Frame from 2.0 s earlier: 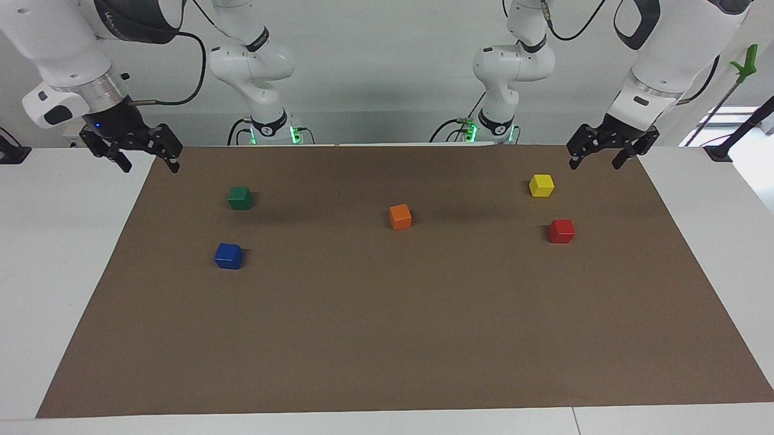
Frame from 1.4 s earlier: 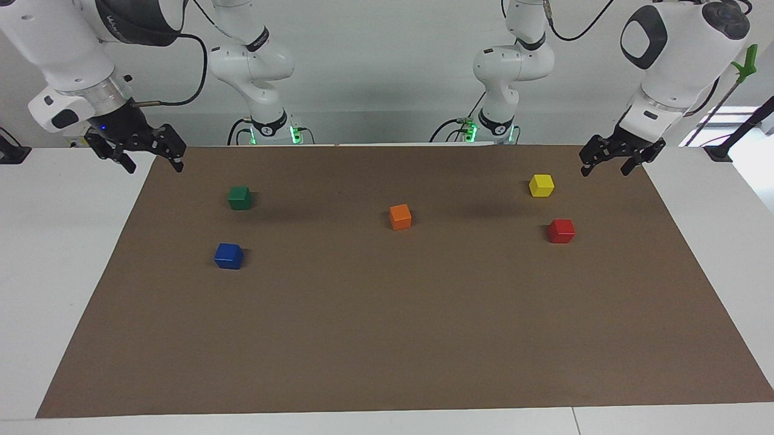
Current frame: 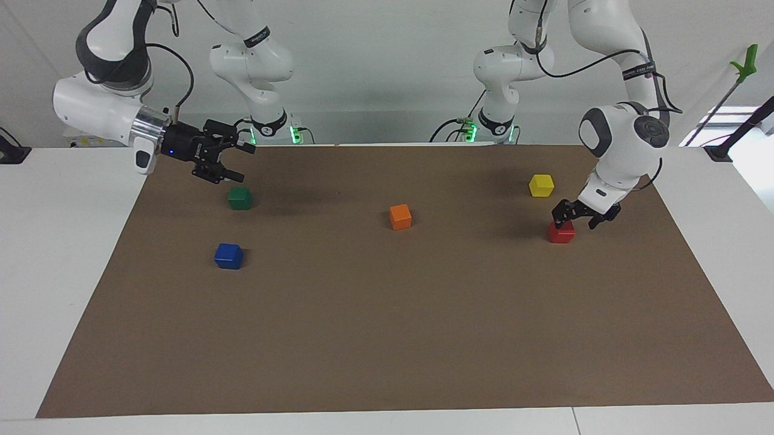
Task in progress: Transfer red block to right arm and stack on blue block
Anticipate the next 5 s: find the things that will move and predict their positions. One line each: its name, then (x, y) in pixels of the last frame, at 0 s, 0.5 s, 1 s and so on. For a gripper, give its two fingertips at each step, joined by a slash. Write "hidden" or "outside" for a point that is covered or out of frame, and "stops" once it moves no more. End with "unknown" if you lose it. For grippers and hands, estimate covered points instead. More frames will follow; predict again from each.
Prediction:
red block: (561, 231) (561, 231) (562, 232) (568, 232) (566, 217) (540, 197) (514, 171) (488, 146) (475, 132) (465, 127) (455, 124)
robot's left gripper: (559, 227)/(591, 227) (555, 231)/(586, 231) (558, 234)/(578, 234) (562, 234)/(580, 234) (574, 221)/(591, 216) (541, 212)/(551, 200) (522, 186)/(524, 170) (498, 154)/(500, 138) (481, 144)/(484, 127) (471, 139)/(474, 122) (462, 136)/(466, 121)
robot's right gripper: (245, 178)/(255, 151) (281, 164)/(276, 133) (319, 149)/(305, 118) (362, 150)/(343, 121) (393, 152)/(371, 127) (395, 164)/(374, 139) (397, 171)/(378, 144) (409, 175)/(394, 147) (439, 165)/(423, 136) (459, 148)/(440, 117) (465, 145)/(446, 113)

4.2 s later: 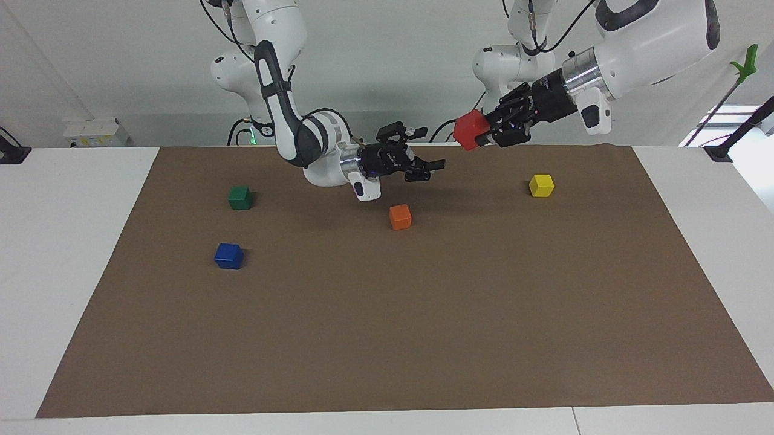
red block: (472, 129) (460, 126) (455, 124) (455, 124) (455, 124) (452, 127) (439, 138) (418, 147) (401, 159) (374, 169) (336, 176)
robot's left gripper: (479, 142)/(482, 125) (464, 137)/(468, 121) (462, 137)/(466, 121) (462, 137)/(465, 121) (462, 138)/(466, 122) (459, 141)/(466, 114) (460, 144)/(466, 117) (489, 167)/(497, 141) (536, 180)/(561, 165) (569, 177)/(607, 171) (579, 175)/(621, 175)
robot's right gripper: (445, 161)/(427, 132) (461, 146)/(442, 114) (466, 141)/(447, 108) (467, 133)/(456, 112) (468, 135)/(457, 114) (467, 135)/(457, 114) (450, 149)/(443, 127) (423, 158)/(419, 137) (413, 169)/(413, 148) (384, 179)/(391, 160) (340, 187)/(353, 171)

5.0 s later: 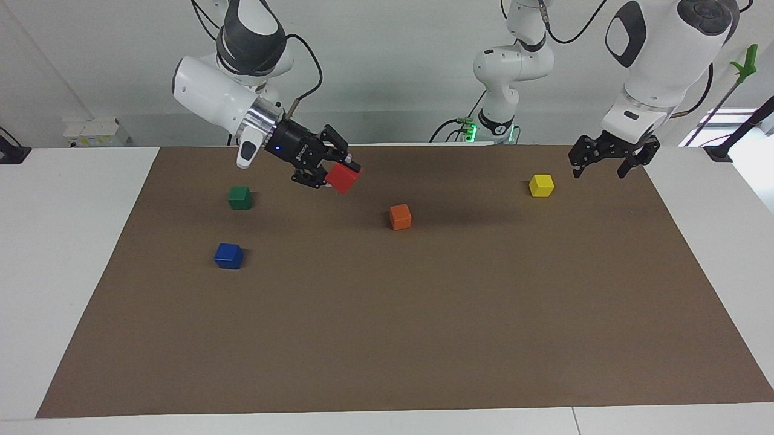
red block: (342, 176) (283, 175) (234, 179) (217, 193) (215, 219) (215, 237) (217, 244) stops
robot's left gripper: (579, 175)/(620, 174) (580, 177)/(622, 176) (579, 178)/(621, 177) (577, 178)/(619, 177) (577, 178)/(619, 178) (573, 178)/(615, 178) (574, 178)/(617, 178) (572, 179)/(614, 179) (570, 180)/(613, 180) (564, 178)/(605, 180) (560, 176)/(601, 178)
robot's right gripper: (345, 187)/(358, 171) (282, 185)/(298, 172) (229, 184)/(250, 177) (209, 195)/(231, 193) (210, 223)/(232, 222) (207, 239)/(228, 239) (210, 246)/(231, 245) stops

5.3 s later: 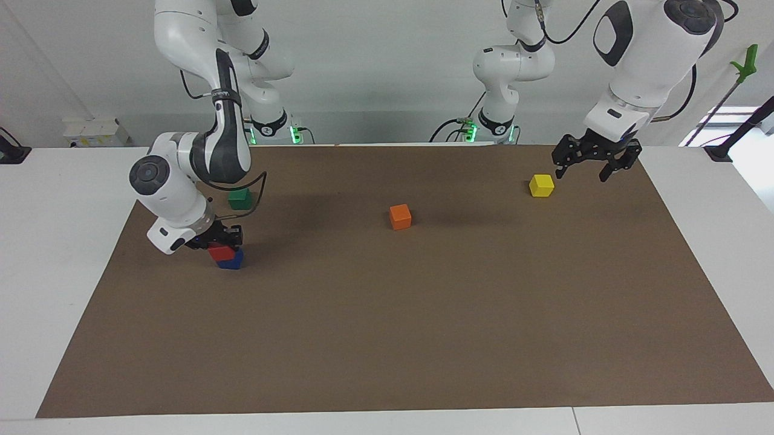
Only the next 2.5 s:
robot's right gripper: (214, 251)/(236, 248) (206, 250)/(241, 247) (192, 251)/(230, 248) (156, 225)/(198, 222) (139, 173)/(183, 169) (134, 159)/(179, 157)

